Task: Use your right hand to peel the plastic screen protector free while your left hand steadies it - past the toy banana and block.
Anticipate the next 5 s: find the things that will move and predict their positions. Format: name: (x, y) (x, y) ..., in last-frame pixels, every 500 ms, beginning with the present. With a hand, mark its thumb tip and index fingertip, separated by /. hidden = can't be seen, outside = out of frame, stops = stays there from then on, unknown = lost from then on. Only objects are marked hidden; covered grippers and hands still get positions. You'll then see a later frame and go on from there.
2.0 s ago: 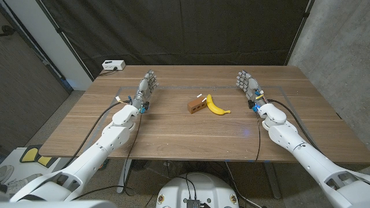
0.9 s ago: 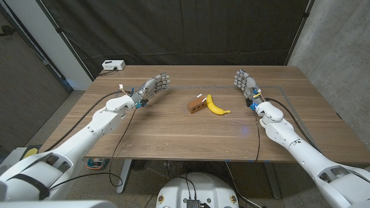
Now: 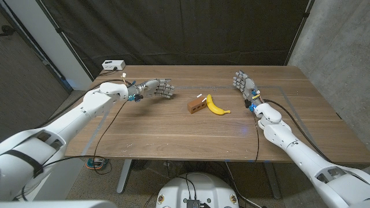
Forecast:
left robot hand: (171, 80)/(175, 87) (172, 81)/(175, 91) (173, 83)/(174, 94) (174, 83)/(172, 95) (176, 85)/(172, 95) (180, 87)/(174, 95) (183, 90)/(177, 98) (185, 94)/(180, 101) (188, 97)/(183, 103) (190, 99)/(185, 105) (191, 101)/(186, 106)
right robot hand: (240, 71)/(236, 73) (242, 73)/(238, 75) (243, 75)/(239, 76) (242, 72)/(238, 73) (243, 71)/(238, 72) (245, 71)/(239, 72) (246, 72)/(241, 73) (248, 73)/(242, 73) (248, 73)/(243, 73) (251, 74)/(245, 74) (253, 74)/(247, 75)

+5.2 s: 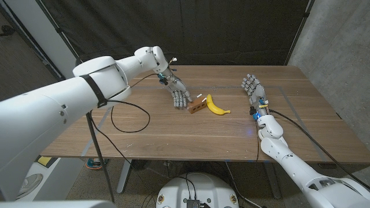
clear screen protector with white tabs: (193, 105) (192, 104) (194, 103) (193, 101) (188, 96) (198, 81) (203, 73) (205, 69) (207, 66) (211, 67) (216, 69)
left robot hand: (191, 101)/(186, 106) (188, 103)/(187, 107) (188, 103)/(188, 105) (186, 100)/(188, 103) (182, 95)/(184, 97) (192, 80)/(195, 82) (196, 73)/(200, 75) (197, 71)/(201, 72) (199, 70)/(203, 70) (204, 69)/(207, 69) (209, 70)/(212, 70)
right robot hand: (253, 75)/(248, 75) (254, 75)/(249, 74) (254, 74)/(249, 74) (253, 74)/(248, 74) (252, 73)/(246, 73) (250, 73)/(244, 73) (246, 72)/(242, 70) (241, 70)/(239, 66) (237, 68)/(236, 63) (234, 69)/(232, 64) (231, 69)/(229, 66)

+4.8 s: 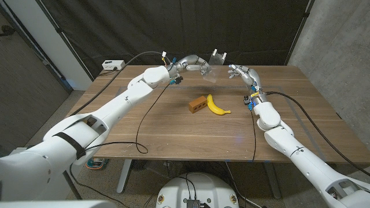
clear screen protector with white tabs: (214, 68) (219, 70) (221, 72) (222, 73) (222, 74) (221, 73) (220, 73) (221, 70) (220, 69) (218, 70) (218, 70)
left robot hand: (207, 69)/(210, 69) (211, 71)/(214, 72) (214, 72)/(219, 73) (215, 72)/(219, 74) stops
right robot hand: (232, 70)/(230, 66) (230, 68)/(228, 65) (229, 69)/(228, 66) (228, 68)/(228, 66) (228, 67)/(228, 66) (228, 67)/(228, 65) (227, 67)/(228, 65) (227, 66)/(227, 64) (227, 64)/(227, 61) (231, 63)/(230, 59) (234, 63)/(235, 59)

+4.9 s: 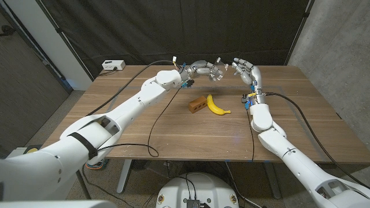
right robot hand: (233, 64)/(234, 59) (238, 62)/(236, 60) (235, 62)/(235, 59) (230, 65)/(232, 62) (228, 66)/(232, 64) (227, 66)/(230, 64) (225, 66)/(228, 64) (225, 66)/(225, 65) (225, 66)/(224, 64) (222, 65)/(222, 64) (222, 65)/(222, 63)

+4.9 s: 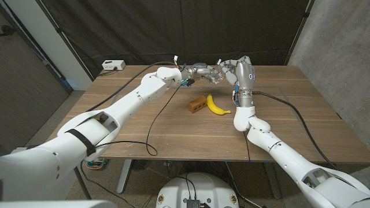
right robot hand: (221, 65)/(221, 63) (223, 64)/(224, 62) (224, 64)/(226, 60) (224, 64)/(226, 60) (222, 64)/(225, 60) (223, 64)/(224, 61) (223, 64)/(223, 63) (222, 65)/(222, 64) (223, 65)/(223, 63) (225, 63)/(226, 61) (228, 61)/(228, 59)

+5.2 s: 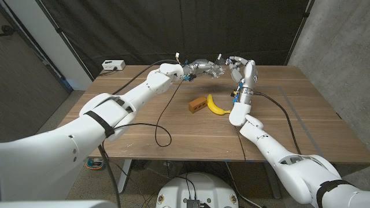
right robot hand: (228, 61)/(230, 58) (228, 61)/(228, 59) (228, 62)/(227, 60) (227, 62)/(226, 60) (228, 61)/(228, 58) (228, 62)/(228, 60) (225, 64)/(224, 61) (221, 66)/(221, 63) (219, 67)/(219, 65) (217, 70)/(217, 65) (216, 70)/(216, 65)

